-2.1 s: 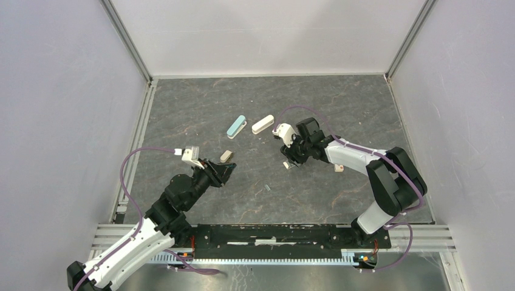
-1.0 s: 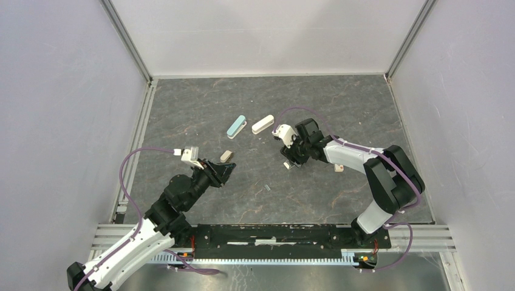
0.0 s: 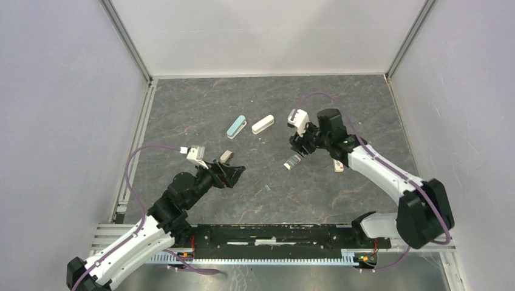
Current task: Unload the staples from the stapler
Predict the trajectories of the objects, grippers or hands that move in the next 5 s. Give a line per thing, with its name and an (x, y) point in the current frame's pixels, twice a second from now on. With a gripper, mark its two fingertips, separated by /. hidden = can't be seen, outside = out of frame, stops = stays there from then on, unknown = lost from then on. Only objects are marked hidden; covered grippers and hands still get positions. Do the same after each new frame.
small grey strip of staples: (268, 187) (268, 187) hidden hidden hidden hidden hidden hidden hidden hidden (270, 171)
robot's left gripper: (230, 164)/(243, 166) (240, 175)/(252, 177) (260, 180)/(267, 179) (260, 184)/(268, 181) (260, 188)/(268, 185) (263, 188)/(268, 186) (263, 188)/(267, 186) (262, 186)/(267, 184) (263, 186)/(265, 185) (272, 178)/(273, 178) (266, 171)/(267, 171)
robot's right gripper: (292, 147)/(299, 135) (294, 162)/(299, 144) (298, 159)/(305, 142) (300, 158)/(306, 141) (302, 156)/(309, 139) (302, 156)/(309, 139) (302, 156)/(310, 139) (303, 156)/(310, 139) (303, 156)/(310, 139) (296, 171)/(299, 154) (291, 177)/(293, 163)

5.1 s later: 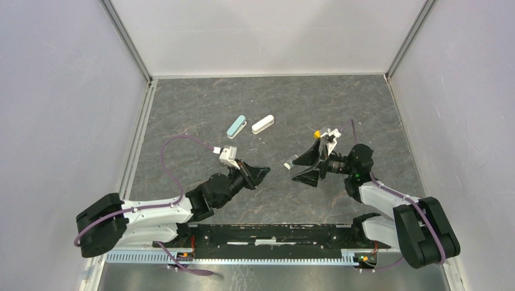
small grey strip of staples: (270, 171) (280, 173) (286, 172) (290, 173) (291, 173) (291, 173) (291, 173) (290, 173) (286, 175) (282, 177) (281, 179)
robot's left gripper: (268, 167)/(269, 167) (277, 167)/(278, 168) (285, 166)/(285, 167) (291, 167)/(291, 168) (291, 166)/(291, 167) (291, 167)/(291, 167) (291, 166)/(291, 167) (279, 164)/(284, 171) (257, 165)/(266, 177) (264, 165)/(273, 174) (275, 172)/(281, 179)
robot's right gripper: (291, 177)/(292, 163) (292, 183)/(288, 168) (289, 184)/(286, 171) (288, 180)/(286, 173) (289, 177)/(287, 171) (289, 175)/(288, 171) (289, 173)/(289, 172) (288, 171)/(288, 170) (280, 170)/(280, 168) (282, 179)/(282, 177) (282, 181)/(282, 180)

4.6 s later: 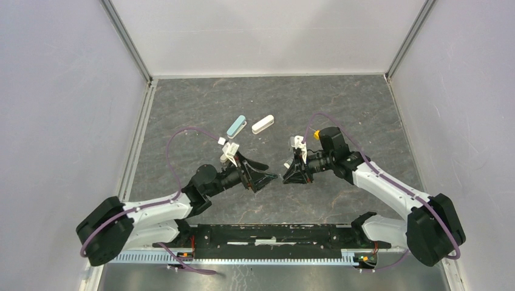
robot's left gripper: (269, 166)/(277, 175) (277, 173)/(282, 179) (283, 175)/(285, 178) (280, 177)/(283, 181) (281, 178)/(283, 180) (282, 179)/(282, 179) (278, 176)/(278, 176) (280, 171)/(280, 172) (283, 169)/(283, 170) stops
robot's right gripper: (283, 181)/(282, 179) (282, 182)/(282, 180) (283, 184)/(283, 182) (282, 183)/(282, 182) (282, 184)/(282, 182) (282, 185)/(282, 181) (286, 183)/(284, 167) stops

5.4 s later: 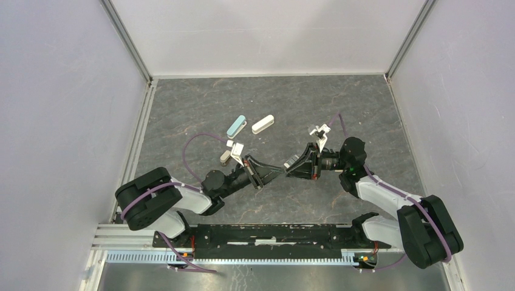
small grey strip of staples: (285, 173) (286, 170) (289, 159) (293, 156) (291, 158) hidden hidden hidden hidden hidden hidden
robot's left gripper: (284, 169)/(284, 170) (275, 166)/(277, 170) (254, 167)/(262, 168) (253, 171)/(262, 171) stops
robot's right gripper: (285, 174)/(285, 172) (285, 170)/(285, 169) (293, 160)/(294, 158) (296, 157)/(297, 156) (294, 160)/(295, 159) (294, 163)/(295, 162) stops

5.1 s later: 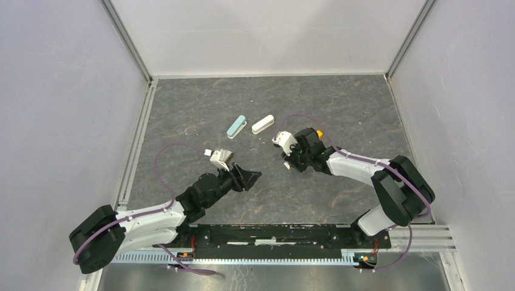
robot's left gripper: (252, 171)/(260, 172) (252, 171)/(260, 172) (252, 171)/(260, 172) (252, 171)/(260, 172) (252, 171)/(260, 172) (251, 170)/(259, 171) (251, 170)/(259, 171) (251, 170)/(259, 171) (251, 172)/(260, 173) (254, 173)/(262, 174) (275, 172)/(281, 170)
robot's right gripper: (291, 164)/(292, 162) (291, 165)/(293, 162) (290, 165)/(291, 162) (290, 165)/(291, 163) (289, 165)/(290, 163) (295, 161)/(295, 160) (296, 165)/(296, 165) (293, 166)/(293, 165) (290, 166)/(290, 166) (288, 162)/(289, 160) (306, 150)/(308, 148)

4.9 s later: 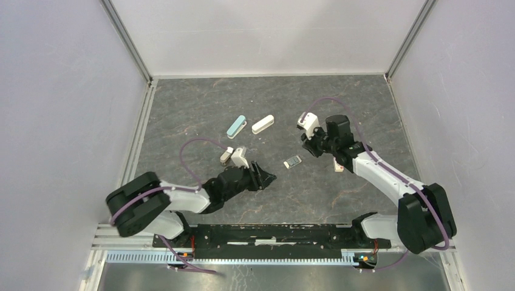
robot's left gripper: (267, 176)/(275, 176) (280, 171)/(288, 170) (277, 160)/(292, 168) (278, 158)/(292, 166) (280, 159)/(293, 166) (282, 159)/(293, 165) (282, 161)/(291, 166) (281, 161)/(290, 166) (280, 161)/(287, 165) (276, 156)/(283, 160) (284, 160)/(290, 162)

